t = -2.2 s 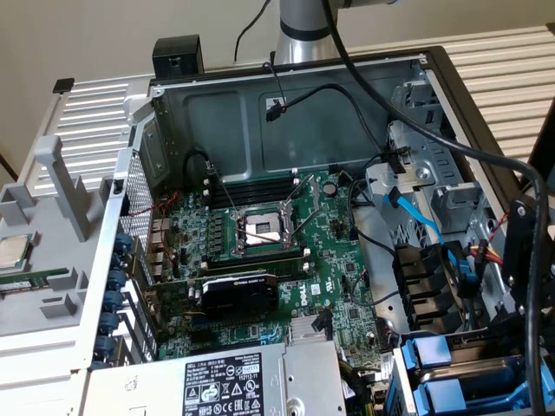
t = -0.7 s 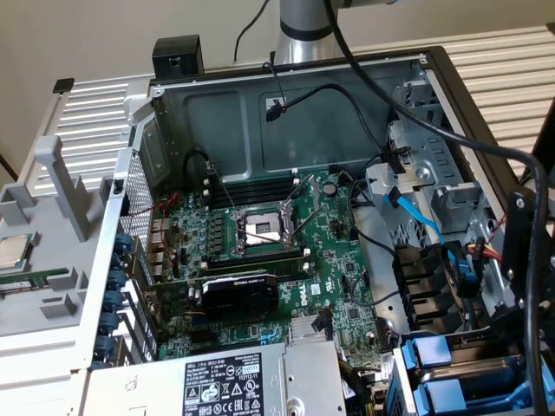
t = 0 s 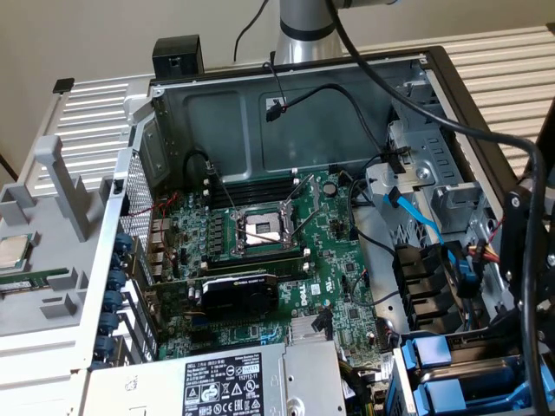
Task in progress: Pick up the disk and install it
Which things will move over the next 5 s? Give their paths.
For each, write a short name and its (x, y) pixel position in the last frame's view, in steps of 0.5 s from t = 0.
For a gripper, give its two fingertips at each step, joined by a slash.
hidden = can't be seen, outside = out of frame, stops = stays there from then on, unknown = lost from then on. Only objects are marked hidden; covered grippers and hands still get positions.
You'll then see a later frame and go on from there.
black robot gripper: (496, 312)/(487, 331) (491, 314)/(482, 333) (487, 314)/(479, 335) (485, 313)/(479, 334) stops

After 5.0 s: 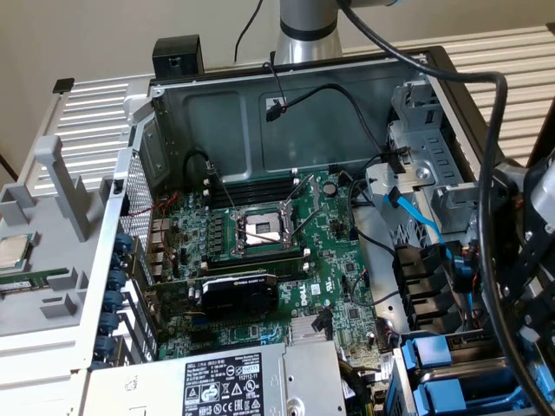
black robot gripper: (481, 310)/(484, 334) (484, 315)/(487, 339) (485, 321)/(490, 345) (486, 325)/(493, 348) (485, 329)/(494, 352) (483, 333)/(495, 354) (482, 335)/(496, 356) (482, 333)/(497, 354) (483, 327)/(499, 347) (485, 319)/(502, 338) (484, 316)/(501, 335)

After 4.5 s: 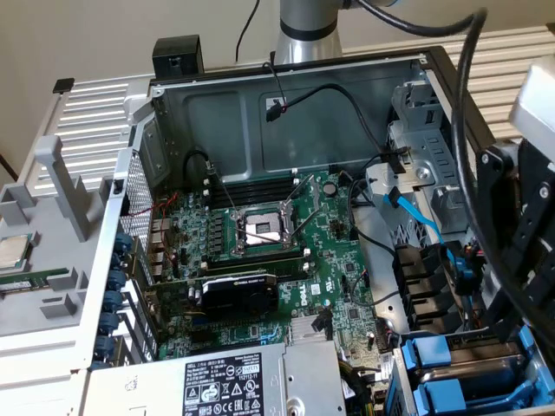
black robot gripper: (485, 319)/(502, 338) (484, 316)/(501, 335) (484, 313)/(500, 332) (484, 310)/(498, 329) (483, 307)/(497, 326) (484, 305)/(498, 324) stops

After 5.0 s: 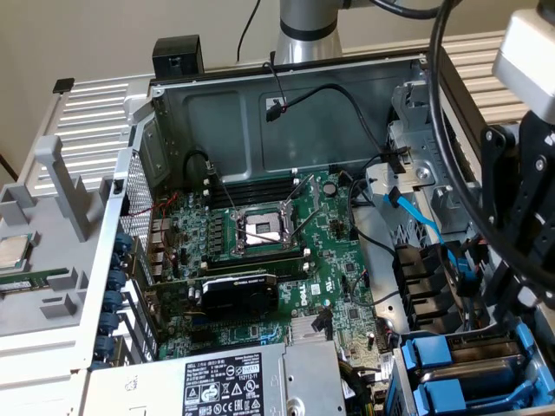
black robot gripper: (486, 302)/(499, 321) (483, 302)/(494, 321) (481, 303)/(490, 321) (479, 303)/(485, 322) (478, 304)/(482, 322) (478, 304)/(482, 322) (477, 304)/(482, 322) (477, 304)/(481, 322) (475, 305)/(478, 324) (471, 307)/(474, 325) (468, 310)/(470, 328)

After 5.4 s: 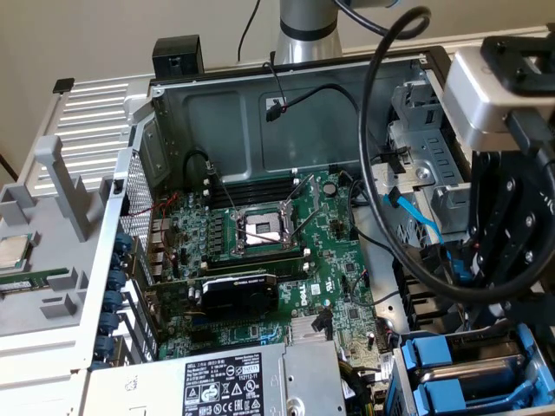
black robot gripper: (466, 313)/(467, 331) (465, 314)/(467, 332) (464, 314)/(466, 333) (464, 315)/(465, 333) (464, 317)/(465, 335) (465, 320)/(467, 338) (467, 322)/(469, 340) stops

